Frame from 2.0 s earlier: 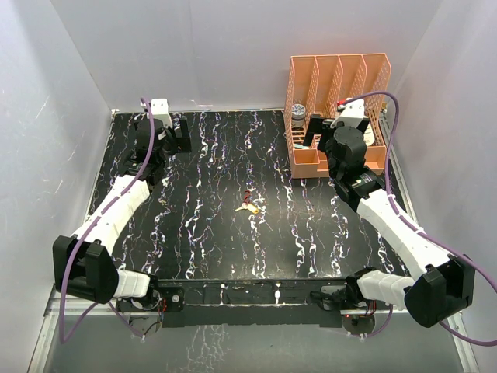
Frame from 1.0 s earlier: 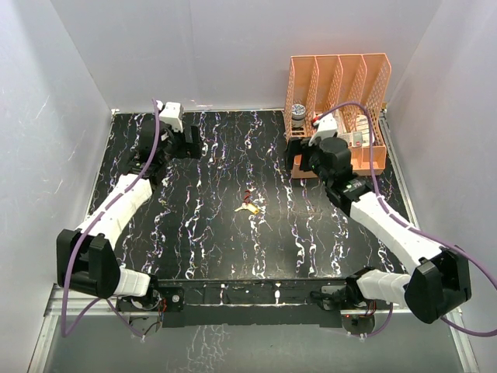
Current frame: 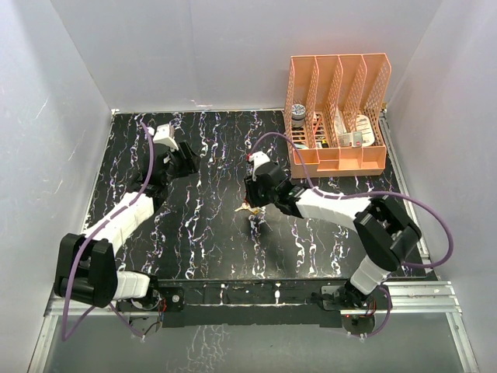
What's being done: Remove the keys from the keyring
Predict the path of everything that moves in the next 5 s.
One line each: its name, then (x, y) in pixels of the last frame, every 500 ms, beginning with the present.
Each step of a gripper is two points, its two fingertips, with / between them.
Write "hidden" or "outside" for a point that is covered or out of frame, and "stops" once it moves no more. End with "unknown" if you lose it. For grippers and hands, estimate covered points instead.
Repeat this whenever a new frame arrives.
red keyring with yellow-capped keys: (248, 204) (248, 204) (248, 204) (248, 202) (250, 178) (257, 170) (257, 176) (255, 176) stops
robot's left gripper: (188, 160)/(200, 158) (187, 159)/(198, 156) (187, 159)/(199, 157) (187, 159)/(198, 157) (190, 161)/(201, 158) (208, 149)/(214, 148) (225, 142)/(231, 149) (240, 160)/(239, 171) (251, 170)/(247, 181) (254, 171)/(251, 183) (254, 179)/(253, 180)
robot's right gripper: (247, 198)/(252, 196) (246, 200)/(249, 199) (245, 201)/(248, 200) (247, 199)/(247, 199) (248, 170)/(248, 170) (258, 164)/(258, 164) (255, 171)/(255, 171) (255, 171)/(255, 171) (255, 171)/(255, 171) (252, 174)/(252, 174) (253, 169)/(253, 169)

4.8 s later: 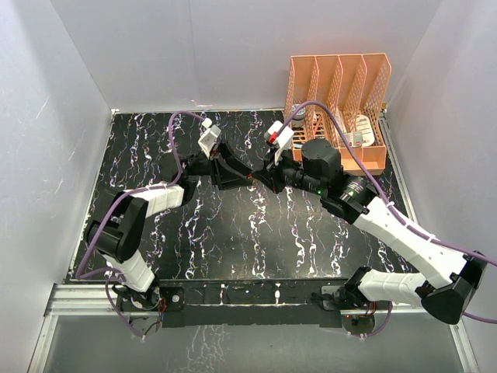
red keyring with yellow-capped keys: (252, 177) (253, 176) (248, 168) (244, 159) (239, 159) (240, 165) (250, 166) stops
robot's left gripper: (255, 175)/(252, 182) (254, 179)/(253, 180) (249, 168)/(249, 169) (242, 160)/(242, 160) (233, 153)/(233, 154) (237, 166)/(237, 166) (248, 161)/(248, 162) (256, 164)/(256, 165) stops
robot's right gripper: (251, 174)/(251, 174) (256, 169)/(256, 169) (260, 166)/(260, 166) (260, 176)/(267, 169) (259, 169)/(265, 165) (253, 161)/(261, 155) (269, 167)/(277, 160) (260, 172)/(270, 162) (272, 162)/(279, 155) (266, 152)/(271, 147) (259, 162)/(266, 154)

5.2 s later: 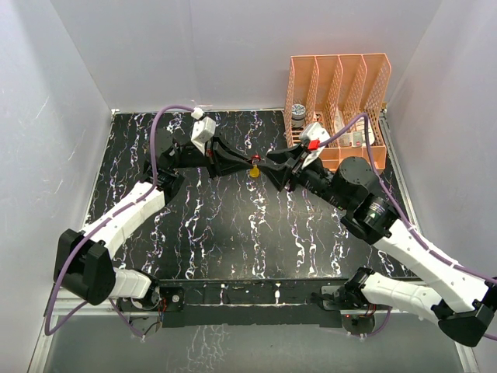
red keyring with yellow-capped keys: (254, 166) (251, 157) (248, 146) (243, 142) (234, 136) (228, 143) (225, 154) (230, 164) (231, 165) (231, 168) (233, 178)
robot's left gripper: (253, 164)/(253, 165) (252, 158)/(252, 159) (245, 142)/(245, 142) (241, 139)/(241, 139) (232, 128)/(233, 129) (221, 150)/(221, 151) (218, 152)/(218, 153) (222, 162)/(223, 163) (224, 162)/(225, 163) (225, 166)/(225, 167) (226, 176)/(227, 177)
robot's right gripper: (258, 164)/(265, 156) (259, 171)/(268, 160) (249, 159)/(260, 151) (231, 154)/(246, 145) (241, 138)/(259, 131) (250, 154)/(267, 146) (238, 168)/(254, 159) (233, 163)/(250, 152) (238, 170)/(257, 153) (240, 171)/(251, 159) (241, 172)/(251, 160)

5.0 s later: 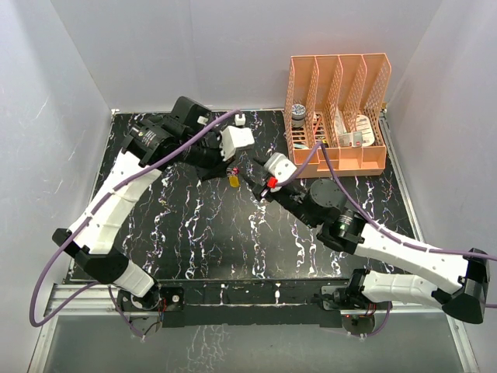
red keyring with yellow-capped keys: (233, 177) (236, 185) (238, 186) (241, 187) (240, 188) (241, 188) (242, 188) (243, 183) (244, 175) (246, 169) (247, 166)
robot's left gripper: (226, 175)/(227, 176) (231, 181)/(231, 182) (233, 183)/(233, 184) (234, 184)/(234, 184) (234, 184)/(234, 185) (233, 184)/(233, 185) (233, 185)/(233, 185) (235, 178)/(236, 185) (225, 154)/(231, 170) (216, 145)/(224, 158) (220, 132)/(231, 143)
robot's right gripper: (241, 172)/(251, 160) (241, 179)/(248, 169) (240, 183)/(247, 173) (239, 184)/(242, 179) (238, 185)/(242, 179) (239, 185)/(243, 178) (242, 181)/(242, 180) (242, 181)/(242, 181) (246, 173)/(246, 173) (248, 166)/(248, 166) (250, 163)/(250, 163)

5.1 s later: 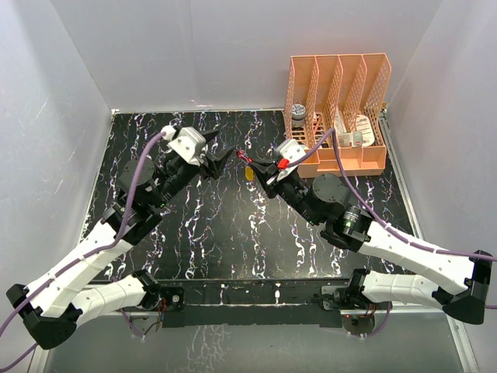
red keyring with yellow-capped keys: (247, 166) (246, 162) (249, 158) (251, 154) (252, 154) stops
robot's left gripper: (220, 132)/(233, 144) (219, 137)/(229, 139) (237, 143)/(246, 144) (244, 142)/(252, 145) (252, 146)/(258, 148) (251, 147)/(257, 149) (252, 146)/(256, 147) (253, 144)/(257, 145) (258, 143)/(261, 144) (257, 144)/(260, 145) (250, 141)/(255, 143)
robot's right gripper: (250, 162)/(250, 162) (250, 159)/(250, 159) (253, 153)/(253, 153) (254, 150)/(254, 150) stops

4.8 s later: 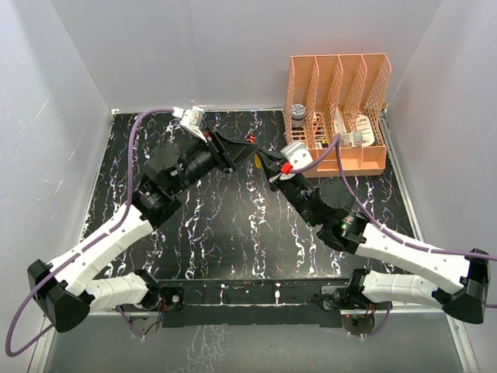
red keyring with yellow-capped keys: (255, 152) (255, 152) (256, 151) (258, 149) (260, 148) (261, 148) (262, 148) (259, 148) (247, 142) (243, 139) (251, 138)
robot's left gripper: (252, 143)/(256, 145) (251, 142)/(255, 143) (254, 144)/(257, 145) (255, 144)/(258, 145) (260, 142)/(262, 143) (261, 143)/(263, 144) (265, 144)/(265, 144) (267, 147)/(267, 147) (259, 142)/(259, 142) (246, 135)/(246, 135) (250, 131)/(250, 131)
robot's right gripper: (258, 150)/(258, 150) (258, 150)/(258, 150) (258, 150)/(258, 150) (258, 150)/(258, 150) (262, 148)/(262, 148) (262, 147)/(262, 147) (263, 148)/(263, 148) (258, 151)/(266, 146) (265, 157)/(275, 151) (274, 164)/(284, 158) (266, 169)/(276, 163)

